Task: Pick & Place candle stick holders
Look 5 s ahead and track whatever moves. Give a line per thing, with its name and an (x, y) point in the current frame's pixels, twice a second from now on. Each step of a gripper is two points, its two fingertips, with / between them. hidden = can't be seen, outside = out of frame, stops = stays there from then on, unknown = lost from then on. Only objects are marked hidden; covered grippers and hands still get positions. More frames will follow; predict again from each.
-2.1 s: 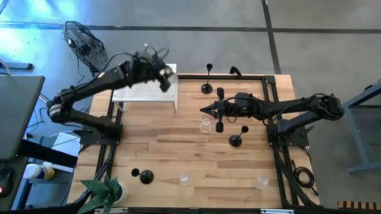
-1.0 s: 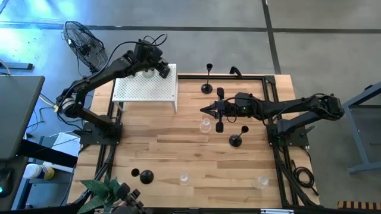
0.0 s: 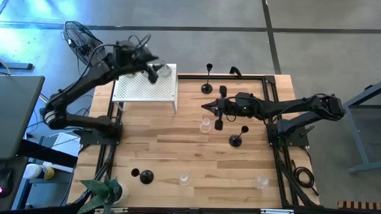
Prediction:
black candlestick holder: (208, 80) (208, 80) (208, 80) (208, 80) (202, 84) (193, 109) (188, 117) (185, 118) (182, 120) (167, 106) (151, 92)
robot's left gripper: (159, 59)/(163, 66) (175, 102)/(175, 103) (174, 111)/(174, 112) (173, 113)/(173, 113) (173, 112)/(173, 112) (178, 112)/(178, 113) (181, 114)/(180, 123) (186, 115)/(185, 123) (186, 118)/(186, 119) (179, 111)/(179, 111) (141, 80)/(141, 81)
robot's right gripper: (202, 105)/(202, 105) (213, 96)/(213, 96) (211, 84)/(214, 81) (204, 74)/(209, 71) (201, 75)/(202, 74) (191, 104)/(191, 104) (189, 115)/(189, 114) (181, 116)/(182, 116) (181, 116)/(182, 114) (192, 114)/(193, 104) (202, 104)/(202, 103)

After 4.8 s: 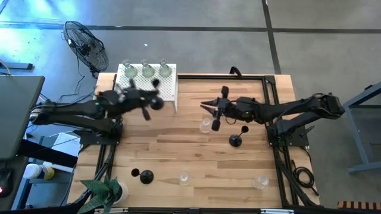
black candlestick holder: (157, 96) (143, 85) (129, 75) (126, 73) stops
robot's left gripper: (158, 91)/(159, 91) (131, 74)/(131, 74) (126, 68)/(126, 68) (125, 67)/(125, 67) (124, 66)/(124, 66) (124, 65)/(125, 65) (122, 65)/(125, 66) (118, 65)/(125, 68) (115, 69)/(119, 71) (129, 81)/(129, 81) (146, 89)/(146, 89)

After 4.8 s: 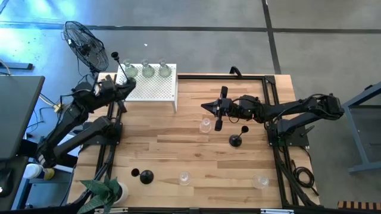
black candlestick holder: (143, 175) (143, 175) (143, 175) (143, 175) (143, 175) (143, 175) (143, 175) (143, 175) (143, 174) (145, 165) (147, 139)
robot's left gripper: (136, 86)/(136, 86) (156, 104)/(156, 104) (143, 126)/(143, 126) (130, 150)/(130, 150) (134, 161)/(132, 168) (140, 163)/(137, 173) (141, 165)/(138, 175) (141, 170)/(137, 180) (143, 169)/(139, 178) (143, 166)/(142, 172) (145, 125)/(145, 130)

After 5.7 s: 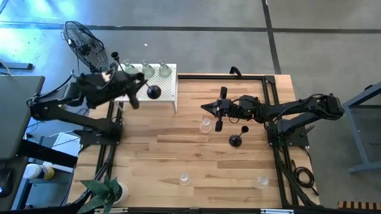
black candlestick holder: (148, 86) (146, 81) (144, 76) (143, 73) stops
robot's left gripper: (144, 74)/(147, 78) (139, 58)/(143, 61) (138, 57)/(142, 59) (139, 58)/(143, 60) (137, 56)/(143, 61) (131, 53)/(137, 59) (147, 86)/(147, 87) (162, 116)/(162, 117) (165, 123)/(165, 123) stops
robot's right gripper: (201, 106)/(201, 106) (201, 106)/(201, 106) (201, 106)/(201, 106) (201, 106)/(201, 106) (201, 106)/(201, 106) (201, 106)/(201, 106) (212, 108)/(212, 108) (226, 139)/(226, 139) (242, 155)/(243, 154) (240, 140)/(244, 134) (238, 134)/(242, 128)

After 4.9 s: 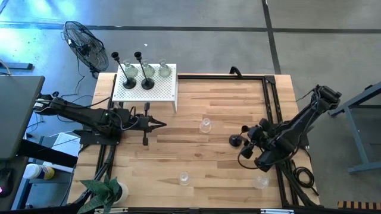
black candlestick holder: (239, 137) (225, 135) (211, 134) (196, 129) (179, 124) (173, 123) stops
robot's left gripper: (166, 124)/(166, 124) (166, 124)/(166, 124) (166, 123)/(166, 123) (158, 117)/(158, 117) (160, 117)/(160, 117) (160, 117)/(160, 118) (161, 118)/(161, 118) (165, 122)/(165, 122) (168, 121)/(168, 121) (169, 117)/(172, 124) (172, 112)/(174, 117)
robot's right gripper: (238, 134)/(242, 128) (239, 131)/(240, 130) (226, 135)/(227, 133) (195, 124)/(195, 123) (178, 118)/(178, 116) (168, 119)/(168, 117) (168, 118)/(170, 109) (185, 121)/(185, 113) (203, 119)/(203, 118) stops

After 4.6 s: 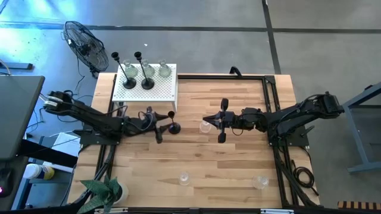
black candlestick holder: (173, 124) (173, 122) (174, 121) (174, 121) (174, 121) (174, 121) (174, 110) (170, 93) (166, 79) (164, 75) (163, 74)
robot's left gripper: (170, 117)/(173, 124) (173, 112)/(174, 116) (174, 115)/(174, 116) (174, 116)/(176, 120) (176, 113)/(178, 118) (177, 114)/(177, 115) (173, 102)/(174, 103) (173, 86)/(173, 87) (165, 65)/(166, 66) (164, 62)/(165, 63) (163, 62)/(165, 64)

